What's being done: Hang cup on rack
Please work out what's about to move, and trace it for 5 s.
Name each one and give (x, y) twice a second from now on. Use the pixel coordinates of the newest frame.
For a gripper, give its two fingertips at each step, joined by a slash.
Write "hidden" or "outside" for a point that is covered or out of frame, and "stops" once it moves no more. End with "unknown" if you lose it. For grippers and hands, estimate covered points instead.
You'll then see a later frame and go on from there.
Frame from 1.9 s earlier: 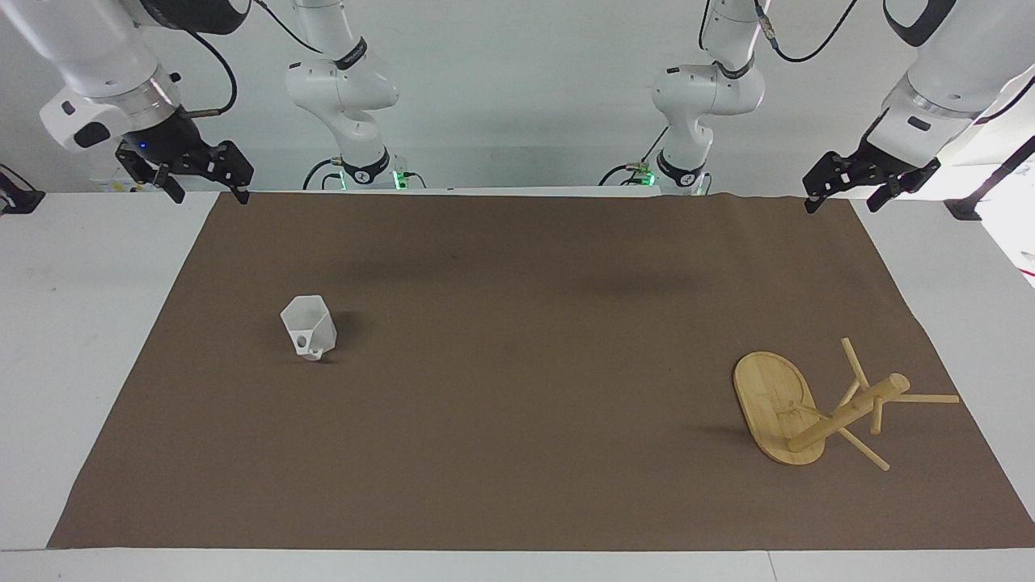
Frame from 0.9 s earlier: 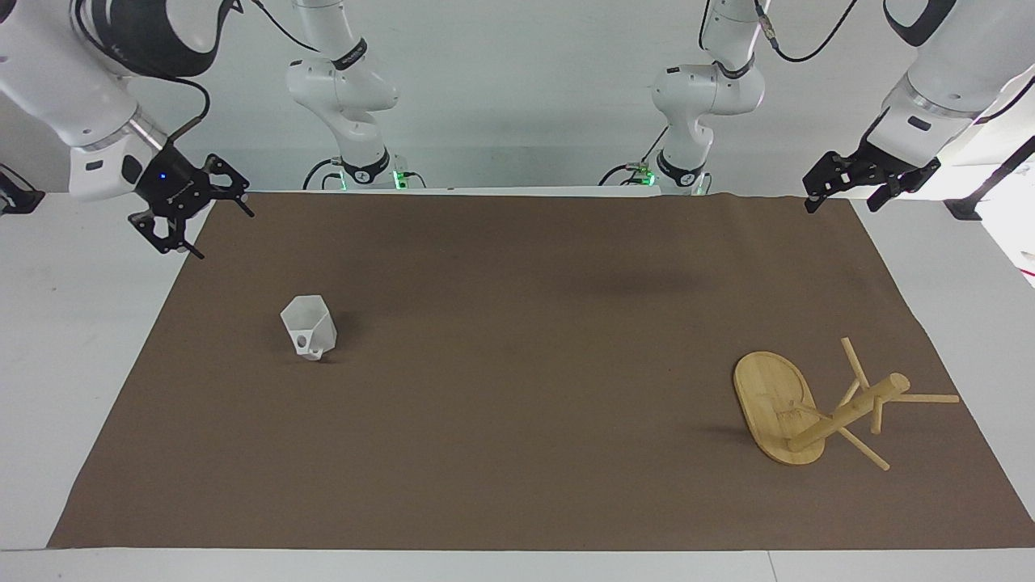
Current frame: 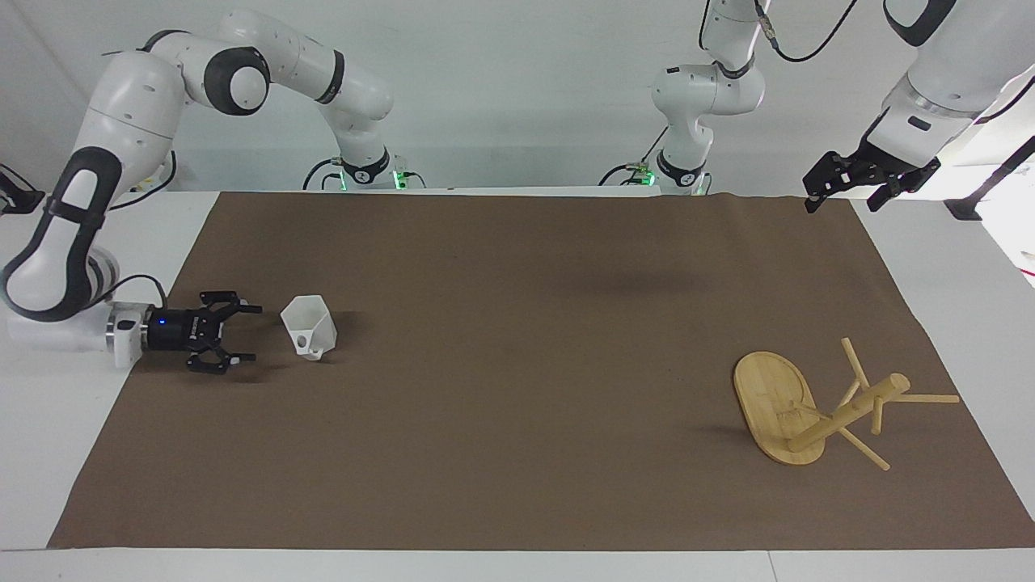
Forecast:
white faceted cup: (309, 327) (309, 327) (309, 327) (309, 327) (312, 322) (318, 319) (354, 323) (449, 326) (557, 321) (600, 311) (597, 314)
robot's left gripper: (813, 207)/(870, 205) (813, 207)/(870, 205) (813, 207)/(870, 205) (813, 207)/(870, 205) (813, 207)/(870, 205) (813, 207)/(870, 205) (813, 207)/(870, 205) (814, 211)/(873, 209) (748, 242)/(801, 233) (641, 272)/(688, 261) (619, 305)/(662, 291)
robot's right gripper: (261, 358)/(267, 315) (278, 360)/(281, 320) (296, 350)/(298, 311) (314, 349)/(314, 312) (328, 342)/(326, 305) (343, 337)/(340, 307) (368, 345)/(366, 315) (473, 353)/(473, 316) (569, 350)/(570, 313) (607, 337)/(610, 301) (604, 340)/(608, 304)

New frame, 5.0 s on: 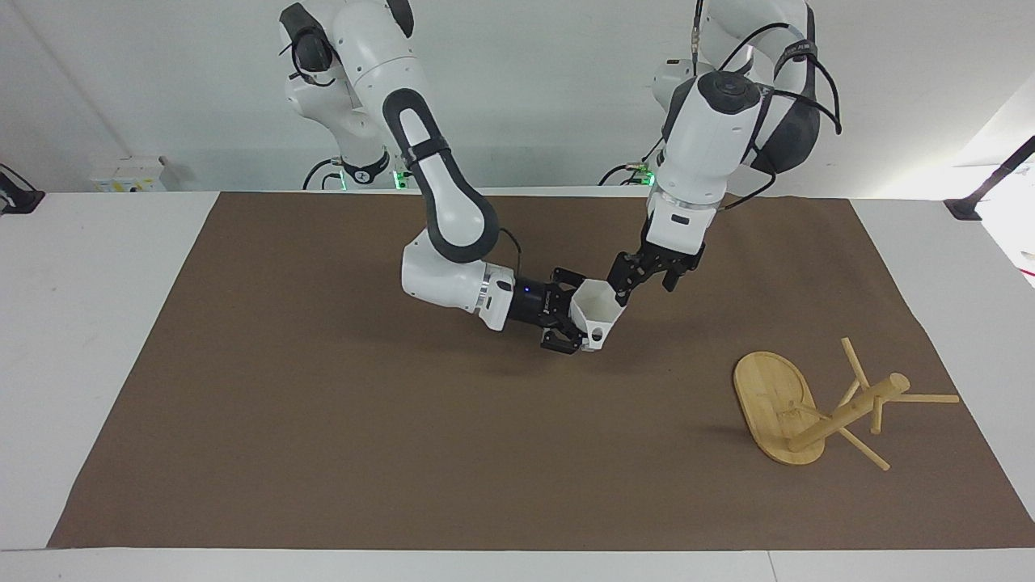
white faceted cup: (597, 314) (597, 314) (597, 314) (601, 325) (637, 360) (687, 382) (732, 391) (755, 399) (770, 403) (786, 412) (798, 424)
robot's left gripper: (623, 303)/(666, 289) (596, 308)/(632, 294) (610, 302)/(613, 301) (612, 304)/(615, 303) (657, 357)/(658, 356) (701, 354)/(701, 354) (731, 370)/(731, 370) (750, 380)/(750, 379) (764, 382)/(764, 381) (788, 387)/(786, 384) (818, 380)/(802, 358)
robot's right gripper: (604, 340)/(608, 304) (603, 340)/(607, 304) (603, 341)/(606, 305) (596, 348)/(601, 302) (515, 361)/(518, 313) (347, 355)/(354, 307) (249, 286)/(275, 237) (232, 229)/(284, 195) (218, 206)/(279, 197) stops

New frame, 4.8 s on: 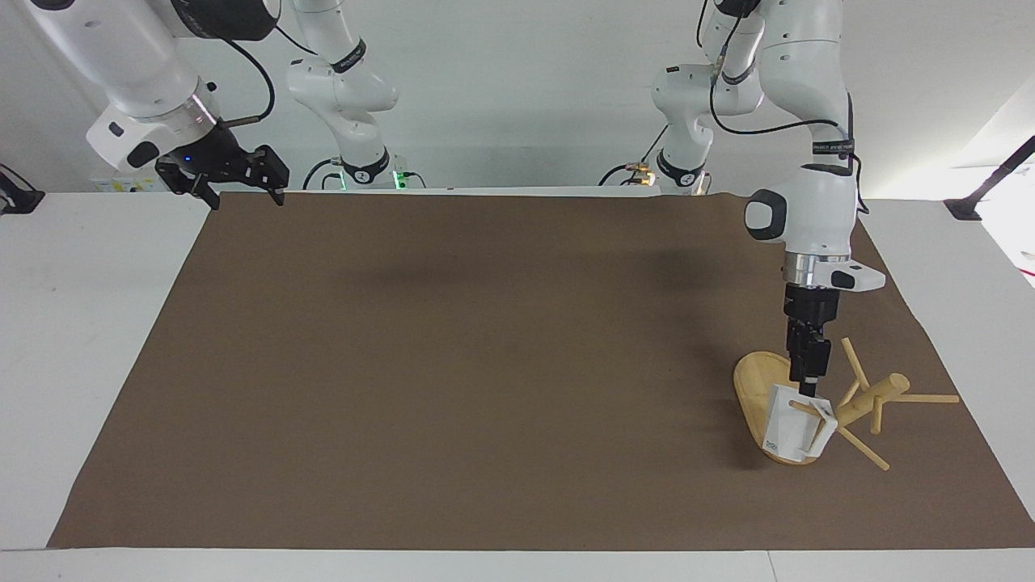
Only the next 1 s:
robot's left gripper: (810, 395)/(800, 381) (831, 333)/(822, 304) (825, 270)/(852, 245)

